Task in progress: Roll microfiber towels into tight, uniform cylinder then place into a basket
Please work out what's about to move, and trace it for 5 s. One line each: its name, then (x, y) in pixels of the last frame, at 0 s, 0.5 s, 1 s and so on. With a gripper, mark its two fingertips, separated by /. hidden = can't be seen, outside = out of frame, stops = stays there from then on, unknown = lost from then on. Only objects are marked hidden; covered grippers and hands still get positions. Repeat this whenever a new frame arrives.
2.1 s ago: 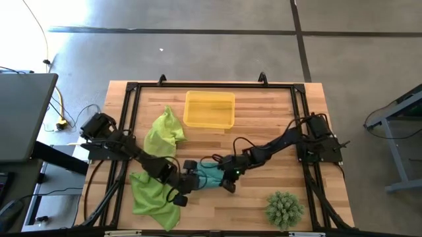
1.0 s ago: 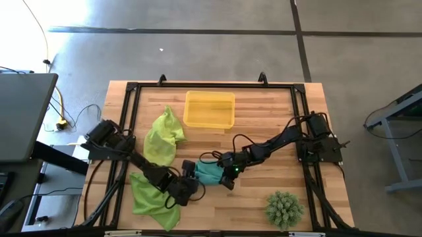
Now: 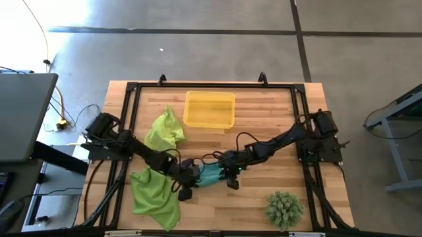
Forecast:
robot's left gripper: (197, 187)/(196, 188) (195, 187)/(195, 188) (195, 187)/(195, 188) (196, 186)/(196, 188) (191, 189)/(189, 194) (197, 180)/(196, 187) (194, 186)/(193, 193) (194, 186)/(193, 193) (194, 185)/(193, 192) (194, 186)/(194, 193) (192, 183)/(191, 190)

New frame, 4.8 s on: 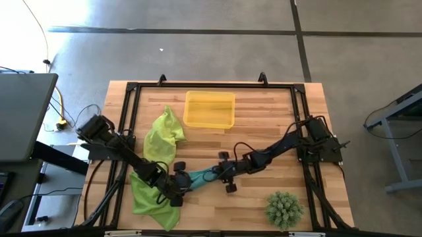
teal microfiber towel: (202, 179) (204, 178) (205, 177) (206, 176) (206, 176) (205, 176) (205, 175) (203, 174) (206, 151) (209, 118) (212, 106)
robot's left gripper: (192, 184)/(192, 191) (193, 182)/(193, 190) (199, 175)/(199, 182) (198, 176)/(199, 183) (198, 177)/(199, 184) (199, 177)/(199, 184) (200, 178)/(200, 185) (197, 181)/(197, 189) (191, 179)/(192, 186) (190, 174)/(191, 181) (188, 169)/(189, 176)
robot's right gripper: (216, 178)/(215, 173) (217, 177)/(217, 177) (216, 175)/(216, 175) (215, 176)/(215, 172) (210, 183)/(207, 176) (206, 181)/(203, 174) (206, 177)/(205, 173) (209, 174)/(208, 174) (210, 150)/(210, 150) (210, 114)/(210, 114) (214, 101)/(214, 101)

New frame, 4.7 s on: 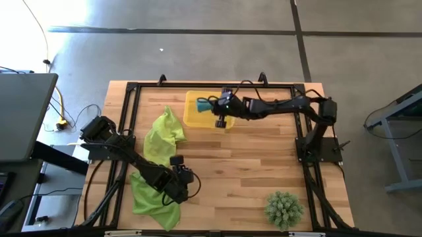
yellow-green microfiber towel: (163, 138) (163, 138) (163, 138) (163, 138) (163, 138) (163, 138) (170, 141) (191, 157) (203, 170) (204, 172) (206, 172)
robot's left gripper: (189, 172)/(190, 179) (188, 167)/(189, 173) (187, 165)/(189, 171) (186, 162)/(188, 169) (174, 155)/(175, 160) (156, 152)/(157, 154) (169, 156)/(169, 157) (191, 180)/(192, 181) (197, 191)/(197, 192) (189, 184)/(189, 185) (192, 182)/(192, 183)
robot's right gripper: (212, 105)/(212, 105) (214, 104)/(214, 104) (215, 109)/(215, 105) (216, 112)/(217, 104) (217, 119)/(218, 111) (230, 145)/(230, 136) (242, 170)/(239, 159) (238, 168)/(238, 157) (226, 169)/(227, 158) (225, 175)/(224, 166) (237, 165)/(236, 157)

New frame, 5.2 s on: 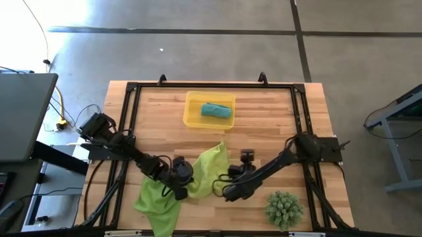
yellow-green microfiber towel: (208, 171) (215, 160) (217, 159) (218, 159) (218, 159) (218, 160) (217, 165) (217, 165) (217, 165) (216, 165) (211, 168)
robot's left gripper: (193, 179)/(193, 180) (199, 163)/(199, 164) (204, 169)/(204, 169) (202, 181)/(202, 182) (197, 196)/(197, 197) (200, 190)/(200, 191) (200, 190)/(200, 194) (195, 186)/(193, 192) (192, 184)/(191, 190) (188, 186)/(188, 190) (185, 193)/(185, 193)
robot's right gripper: (247, 163)/(247, 155) (228, 174)/(231, 166) (232, 186)/(230, 177) (238, 183)/(236, 174) (239, 177)/(239, 173) (237, 177)/(237, 177) (227, 180)/(227, 180) (232, 178)/(232, 178) stops

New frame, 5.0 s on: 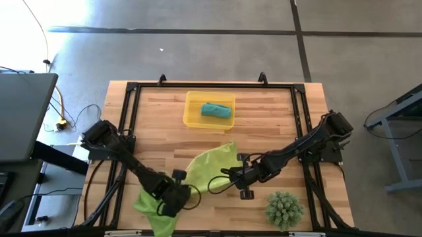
yellow-green microfiber towel: (211, 168) (209, 158) (209, 150) (211, 141) (212, 147) (212, 162) (212, 174) (213, 174) (213, 174) (214, 169) (214, 167)
robot's left gripper: (185, 193)/(185, 193) (182, 165)/(182, 165) (179, 135)/(179, 135) (180, 138)/(180, 138) (180, 112)/(180, 112) (181, 163)/(181, 163) (181, 190)/(181, 190) (187, 191)/(187, 191) (188, 181)/(188, 181) (186, 164)/(186, 164) (187, 155)/(187, 155)
robot's right gripper: (234, 179)/(234, 179) (236, 151)/(236, 151) (236, 126)/(236, 126) (240, 128)/(240, 128) (244, 108)/(244, 108) (239, 164)/(239, 164) (236, 191)/(236, 191) (234, 188)/(234, 188) (240, 181)/(240, 181) (239, 166)/(239, 166) (239, 158)/(239, 158)

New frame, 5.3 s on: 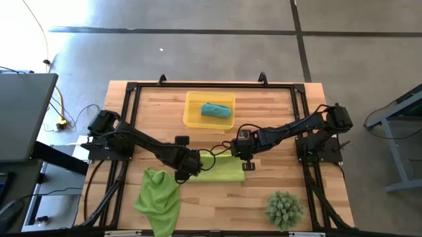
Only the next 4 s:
yellow-green microfiber towel: (214, 167) (214, 167) (214, 167) (213, 164) (214, 159) (214, 159) (214, 158) (217, 165) (217, 166)
robot's left gripper: (187, 155)/(187, 156) (188, 154)/(188, 154) (187, 153)/(187, 158) (189, 165)/(189, 170) (197, 168)/(197, 172) (193, 156)/(193, 161) (193, 163)/(193, 168) (205, 185)/(204, 190) (204, 181)/(202, 186)
robot's right gripper: (239, 154)/(239, 151) (238, 164)/(238, 156) (237, 171)/(237, 164) (239, 158)/(239, 150) (239, 144)/(240, 137) (230, 160)/(233, 153) (232, 160)/(235, 153) (235, 145)/(236, 138) (228, 167)/(228, 159)

